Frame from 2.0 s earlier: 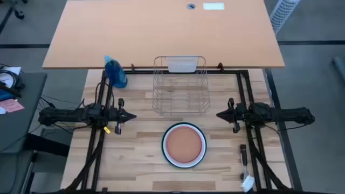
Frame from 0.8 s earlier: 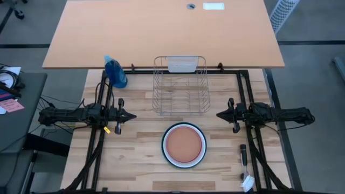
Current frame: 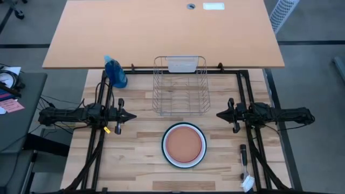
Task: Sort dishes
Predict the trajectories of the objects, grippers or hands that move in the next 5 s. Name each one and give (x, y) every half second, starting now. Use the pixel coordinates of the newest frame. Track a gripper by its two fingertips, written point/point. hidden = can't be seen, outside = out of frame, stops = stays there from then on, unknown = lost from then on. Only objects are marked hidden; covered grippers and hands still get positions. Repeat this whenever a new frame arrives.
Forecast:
right gripper: (216, 114)/(216, 115) (216, 114)/(216, 115) (216, 114)/(216, 115) (225, 109)/(225, 110) (233, 103)/(233, 104) (263, 81)/(263, 83) (237, 90)/(237, 91) (217, 107)/(217, 109) (211, 116)/(211, 118) (204, 124)/(204, 125) (198, 135)/(198, 137)

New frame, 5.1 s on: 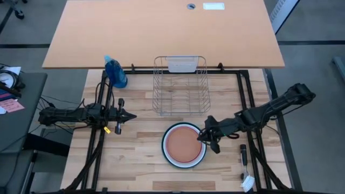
left gripper: (136, 116)/(136, 117) (136, 116)/(136, 117) (136, 114)/(136, 115) (135, 114)/(135, 115) (136, 118)/(136, 119) (141, 127)/(141, 128) (155, 138)/(154, 140) (164, 140)/(163, 141) (172, 139)/(172, 140) (173, 142)/(173, 143) (175, 150)/(174, 151)
right gripper: (197, 138)/(197, 140) (196, 141)/(196, 142) (200, 141)/(201, 143) (202, 141)/(202, 142) (202, 141)/(202, 143) (201, 143)/(202, 144) (201, 145)/(201, 146) stops

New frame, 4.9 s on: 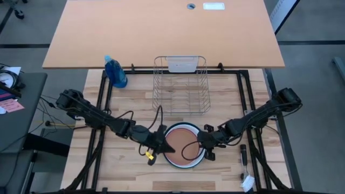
left gripper: (175, 151)/(175, 152) (172, 148)/(172, 149) (173, 146)/(173, 148) (173, 142)/(173, 146) (170, 133)/(169, 137) (170, 133)/(169, 137) (170, 133)/(169, 137) (170, 133)/(170, 138) (170, 134)/(169, 138) (169, 134)/(169, 138) (168, 136)/(168, 138)
right gripper: (199, 145)/(199, 147) (199, 147)/(199, 148) (197, 146)/(198, 148) (196, 143)/(197, 145) (196, 143)/(197, 145) (196, 143)/(197, 145) (196, 144)/(197, 145) (196, 144)/(197, 145) (196, 143)/(197, 145) (193, 141)/(194, 143) (196, 140)/(198, 150)

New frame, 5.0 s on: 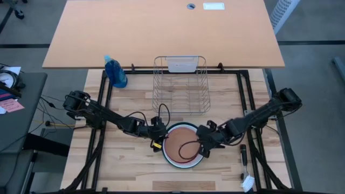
right gripper: (196, 140)/(198, 150) (195, 147)/(198, 158) (194, 148)/(198, 159) (193, 147)/(197, 157) (193, 146)/(197, 156) (193, 145)/(197, 154) (193, 145)/(197, 155) (194, 146)/(197, 156) (194, 148)/(197, 158) (191, 152)/(194, 161) (191, 154)/(194, 160)

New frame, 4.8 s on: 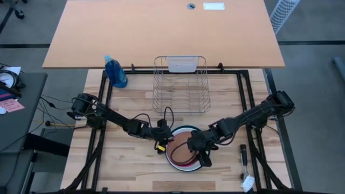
tan plate: (183, 147) (186, 146) (188, 145) (191, 135) (201, 107) (209, 83) (210, 79) (205, 74) (205, 74) (211, 63) (209, 61)
left gripper: (174, 136)/(174, 141) (173, 136)/(173, 141) (166, 134)/(166, 139) (160, 130)/(161, 135) (156, 128)/(157, 133) (153, 128)/(155, 133) (157, 131)/(158, 134) (161, 117)/(161, 119) (163, 100)/(163, 101) (166, 97)/(167, 98) (165, 92)/(166, 93)
right gripper: (190, 151)/(194, 160) (191, 157)/(193, 160) (192, 158)/(193, 159) (200, 149)/(201, 151) (212, 121)/(212, 124) (218, 96)/(218, 100) (217, 91)/(216, 94) (213, 80)/(212, 84) (211, 76)/(210, 78) (217, 61)/(216, 63) (217, 59)/(216, 61)

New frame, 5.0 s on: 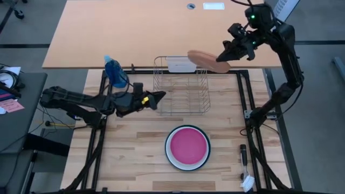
tan plate: (209, 61) (206, 69) (199, 68) (192, 67) (185, 66) (223, 25) (248, 0) (262, 0) (278, 0) (276, 1) (275, 1)
left gripper: (165, 92)/(166, 93) (163, 83)/(164, 85) (164, 83)/(164, 85) (164, 83)/(165, 85) (164, 83)/(165, 85) (151, 72)/(151, 74) (148, 66)/(148, 68) (155, 65)/(155, 67) stops
right gripper: (217, 59)/(216, 61) (215, 65)/(214, 67) (206, 63)/(205, 65) (197, 62)/(196, 64) (189, 60)/(188, 63) (234, 34)/(233, 37) (260, 18)/(259, 21) (267, 20)/(266, 22) (278, 25)/(277, 27) (276, 27)/(275, 29) (275, 29)/(274, 31)

